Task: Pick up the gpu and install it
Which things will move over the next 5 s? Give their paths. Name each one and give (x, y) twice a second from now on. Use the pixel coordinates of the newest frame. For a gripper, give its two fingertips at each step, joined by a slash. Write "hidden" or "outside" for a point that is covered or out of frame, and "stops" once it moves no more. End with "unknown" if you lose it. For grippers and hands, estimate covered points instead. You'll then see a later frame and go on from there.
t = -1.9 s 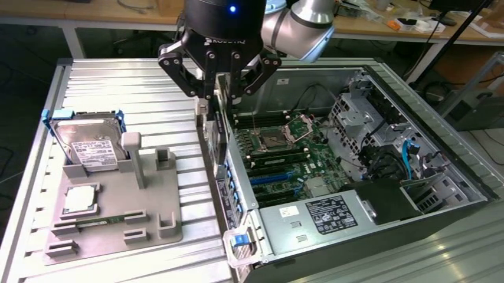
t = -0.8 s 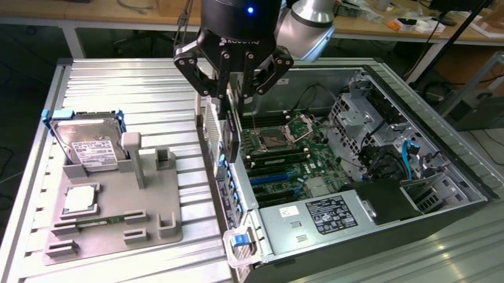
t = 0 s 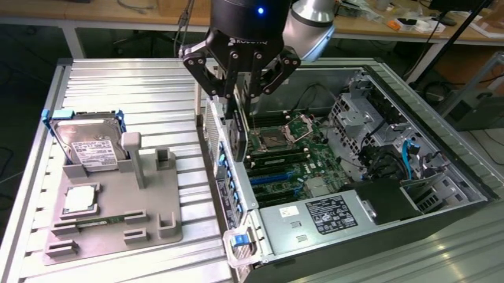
graphics card with black cooler: (238, 123) (240, 123) (242, 123) (248, 123) (254, 122) (260, 122) (265, 121) (268, 121) (271, 121) (273, 120) (277, 120)
gripper: (241, 113)/(229, 114) (242, 113)/(230, 114) (245, 113)/(233, 114) (250, 113)/(238, 113) (255, 112)/(243, 113) (262, 112)/(250, 112) (269, 111)/(257, 112) (272, 111)/(260, 111) (274, 111)/(263, 111) (277, 110)/(265, 111) (278, 110)/(267, 111)

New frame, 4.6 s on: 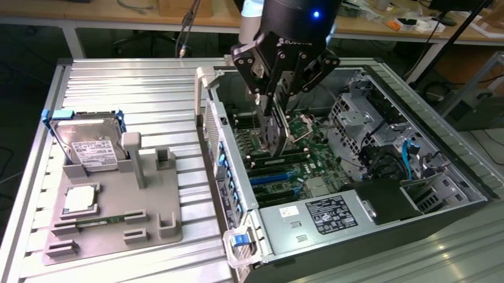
graphics card with black cooler: (273, 120) (278, 120) (282, 120) (286, 119) (291, 119) (295, 118) (298, 118) (302, 117) (307, 116) (311, 115) (314, 115)
gripper: (277, 110)/(266, 111) (279, 110)/(268, 111) (284, 110)/(273, 110) (289, 109)/(278, 110) (294, 109)/(283, 109) (299, 108)/(288, 109) (303, 108)/(293, 109) (308, 108)/(297, 108) (313, 107)/(303, 108) (317, 107)/(307, 107) (321, 107)/(311, 107)

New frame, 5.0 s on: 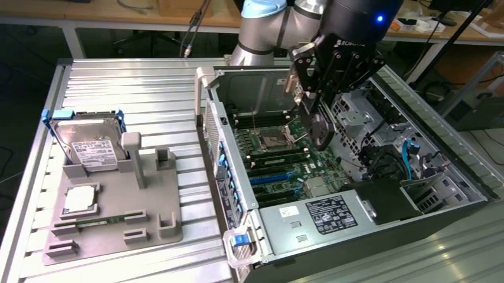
gripper: (321, 107)/(311, 107) (323, 106)/(313, 107) (324, 106)/(314, 107) (325, 106)/(315, 107) (327, 106)/(317, 107) (329, 106)/(319, 106) stops

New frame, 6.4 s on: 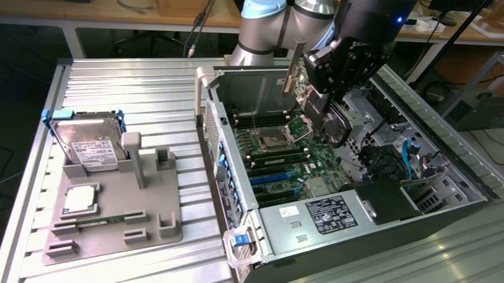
graphics card with black cooler: (320, 109) (319, 108) (318, 107) (318, 106) (316, 105) (315, 104) (314, 104) (313, 104) stops

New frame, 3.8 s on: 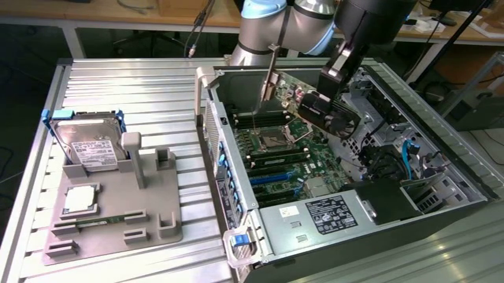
graphics card with black cooler: (313, 104) (312, 104) (311, 105) (309, 105) (308, 106) (307, 106) (306, 107) (305, 108) stops

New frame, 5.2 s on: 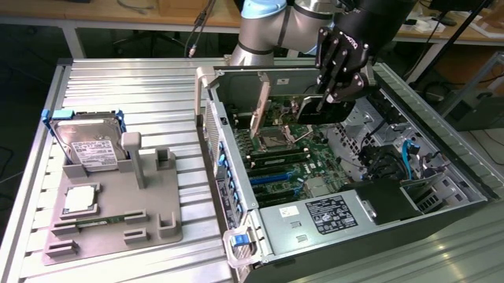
graphics card with black cooler: (303, 110) (300, 113) (298, 116) (295, 119) (293, 121) (292, 122) (292, 124) (291, 127) (290, 130) (290, 133) (290, 138)
gripper: (318, 100)/(322, 107) (317, 100)/(322, 108) (316, 101)/(320, 109) (310, 102)/(313, 109) (305, 112)/(309, 119) (305, 112)/(309, 120) (305, 112)/(308, 120) (305, 113)/(308, 120) (304, 117)/(307, 124) (303, 123)/(306, 130) (303, 128)/(306, 135)

